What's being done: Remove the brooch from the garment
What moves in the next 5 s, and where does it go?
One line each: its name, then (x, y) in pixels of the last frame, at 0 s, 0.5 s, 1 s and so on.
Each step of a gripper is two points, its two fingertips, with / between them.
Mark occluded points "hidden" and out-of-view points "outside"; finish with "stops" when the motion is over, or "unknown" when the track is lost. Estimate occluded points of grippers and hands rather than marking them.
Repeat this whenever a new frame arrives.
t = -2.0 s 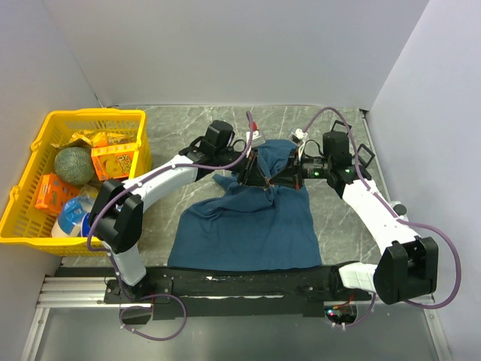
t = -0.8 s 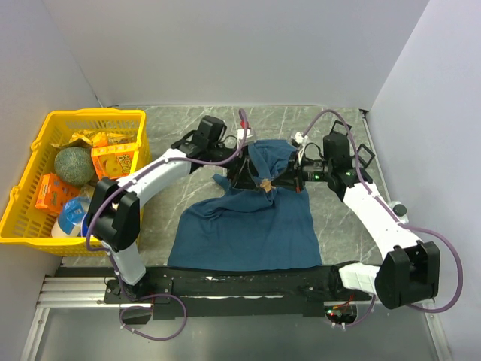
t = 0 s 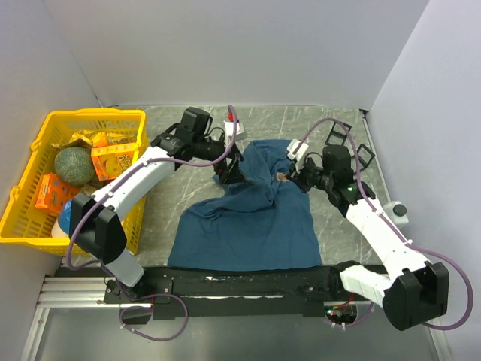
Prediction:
robot's left gripper: (243, 160)/(247, 180) (228, 164)/(236, 182) (220, 164)/(231, 182) (217, 160)/(228, 180) (209, 163)/(218, 183) stops
robot's right gripper: (286, 176)/(286, 176) (307, 153)/(307, 153) (338, 147)/(338, 147) (356, 144)/(356, 144) (353, 151)/(353, 151) (359, 158)/(359, 158) (357, 159)/(357, 159) stops

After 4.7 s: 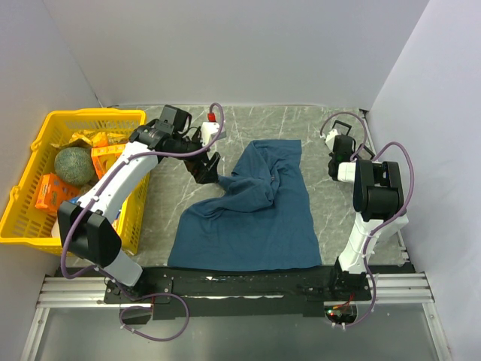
robot's left gripper: (209, 162)/(219, 180) (209, 162)/(219, 180) (208, 162)/(218, 180) (208, 161)/(218, 179) (207, 161)/(217, 178) (207, 161)/(217, 178) (207, 157)/(217, 176) (209, 156)/(219, 176) (246, 170)/(254, 189) (251, 163)/(260, 181) (229, 153)/(242, 167)
robot's right gripper: (357, 161)/(359, 160) (355, 164)/(356, 163) (353, 163)/(354, 163) (349, 166)/(353, 163) (346, 165)/(350, 162) (346, 167)/(350, 164) (330, 162)/(336, 158) (296, 175)/(308, 160) (289, 192)/(302, 175) (294, 188)/(307, 173) (294, 188)/(307, 173)

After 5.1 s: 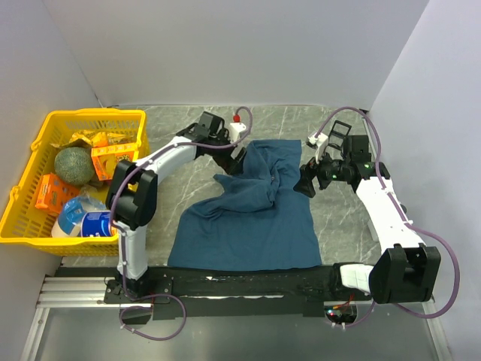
blue garment: (252, 220) (252, 219) (251, 217) (246, 211) stops
small silvery brooch: (273, 178) (273, 178) (273, 178) hidden hidden hidden hidden hidden hidden (274, 170) (274, 163)
robot's left gripper: (231, 159)/(243, 173) (235, 181)/(239, 187) (224, 167)/(224, 167) (193, 137)/(193, 137) (192, 135)/(213, 147) (216, 151)/(233, 165) (220, 165)/(235, 179) (217, 179)/(232, 194) (214, 187)/(228, 201) (206, 199)/(220, 214) (205, 203)/(218, 219)
robot's right gripper: (294, 188)/(307, 173) (292, 186)/(304, 173) (283, 170)/(295, 162) (273, 164)/(285, 157) (272, 163)/(286, 157) (270, 157)/(282, 151) (276, 157)/(278, 156) (271, 160)/(280, 155) (266, 164)/(273, 160) (281, 155)/(281, 155) (279, 153)/(288, 149)

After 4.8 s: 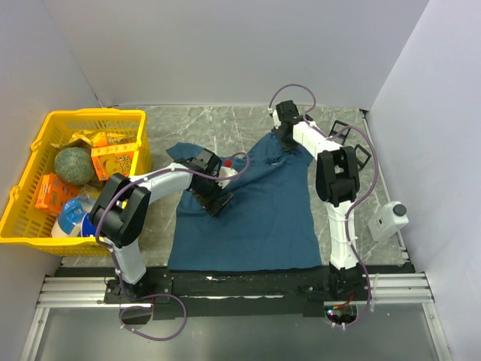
small silvery brooch: (274, 163) hidden hidden (278, 174) stops
robot's left gripper: (204, 201)/(218, 216) (217, 177)/(230, 194) (219, 172)/(233, 187) (223, 165)/(237, 179) (227, 167)/(242, 180) (228, 169)/(242, 182) stops
robot's right gripper: (287, 151)/(289, 149) (269, 144)/(278, 140) (267, 179)/(272, 176) (270, 181)/(276, 178) (273, 174)/(284, 167) (274, 179)/(285, 173) (274, 177)/(284, 171) (271, 179)/(281, 173) (271, 179)/(282, 173) (275, 178)/(282, 175) (277, 177)/(280, 176)

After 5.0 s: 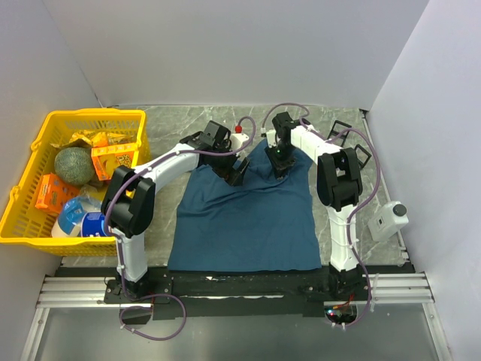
small silvery brooch: (280, 175) (280, 174) (280, 173) (280, 173) (280, 173) (280, 173) (282, 172) (285, 170) (287, 165) (278, 161) (270, 149)
robot's left gripper: (228, 171)/(242, 185) (228, 172)/(242, 185) (228, 173)/(243, 186) (228, 174)/(242, 187) (228, 173)/(242, 187) (228, 173)/(242, 187) (228, 174)/(242, 187) (228, 175)/(242, 188) (228, 175)/(242, 188) (231, 169)/(244, 183) (232, 156)/(246, 171)
robot's right gripper: (277, 177)/(280, 176) (283, 169)/(283, 169) (283, 169)/(286, 167) (274, 173)/(280, 169) (273, 174)/(282, 169) (274, 177)/(283, 172) (280, 173)/(282, 171) (284, 170)/(285, 169) (287, 162)/(287, 162) (275, 163)/(275, 163) (268, 156)/(268, 156)

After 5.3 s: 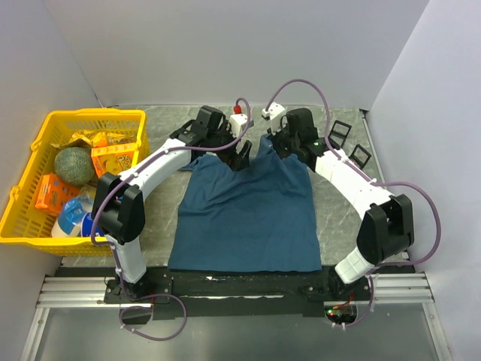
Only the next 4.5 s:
small silvery brooch: (268, 136) (267, 138) (268, 152) (266, 156) (267, 154) (265, 154) (259, 155) stops
robot's left gripper: (236, 151)/(250, 166) (238, 151)/(251, 166) (244, 155)/(253, 171) (246, 140)/(254, 157) (253, 164)/(253, 165) (259, 179)/(259, 179) (263, 178)/(264, 188) (250, 159)/(253, 174) (247, 146)/(255, 158) (249, 146)/(253, 154)
robot's right gripper: (274, 147)/(274, 147) (266, 149)/(266, 149) (267, 151)/(267, 151) (267, 154)/(267, 154) (268, 154)/(268, 154) (267, 152)/(267, 152) (260, 157)/(260, 157) stops

